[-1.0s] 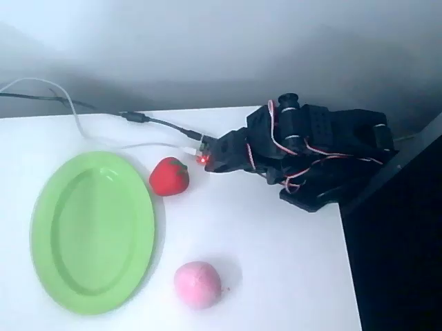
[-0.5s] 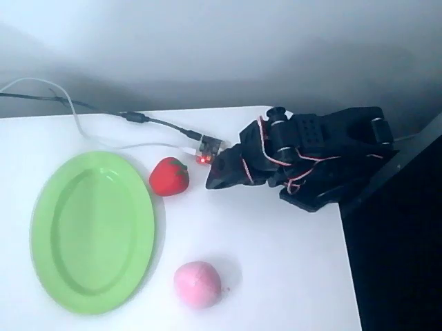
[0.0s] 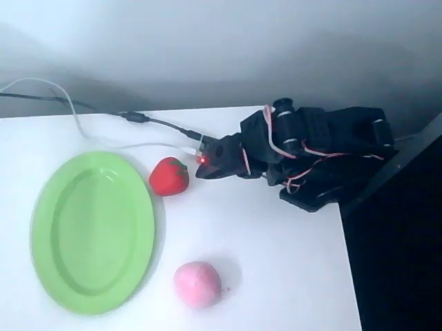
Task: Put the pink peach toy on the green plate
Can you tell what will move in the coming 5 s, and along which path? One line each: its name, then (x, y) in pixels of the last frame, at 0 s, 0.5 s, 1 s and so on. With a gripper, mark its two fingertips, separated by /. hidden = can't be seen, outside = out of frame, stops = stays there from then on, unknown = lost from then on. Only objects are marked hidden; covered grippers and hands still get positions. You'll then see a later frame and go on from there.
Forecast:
pink peach toy: (198, 285) (198, 285) (197, 285) (195, 288) (195, 287) hidden (175, 271) (87, 228) (101, 228) stops
gripper: (180, 171)/(180, 171) (146, 199)/(189, 208) (163, 305)/(217, 291) (160, 330)/(214, 310) outside/(224, 317) outside/(199, 327) (145, 301)/(154, 299) (37, 237)/(47, 237) (74, 235)/(82, 234) (52, 243)/(65, 241) (43, 237)/(93, 228)

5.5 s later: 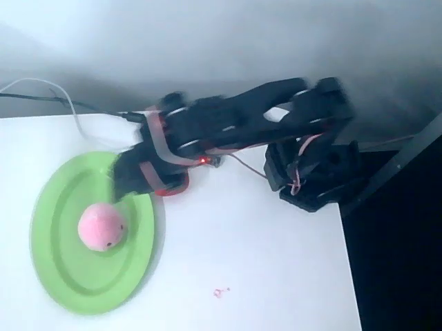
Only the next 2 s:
gripper: (66, 203)/(121, 199) (173, 138)/(174, 139) (192, 172)/(192, 172) (202, 197)/(202, 197) (198, 184)/(198, 184)

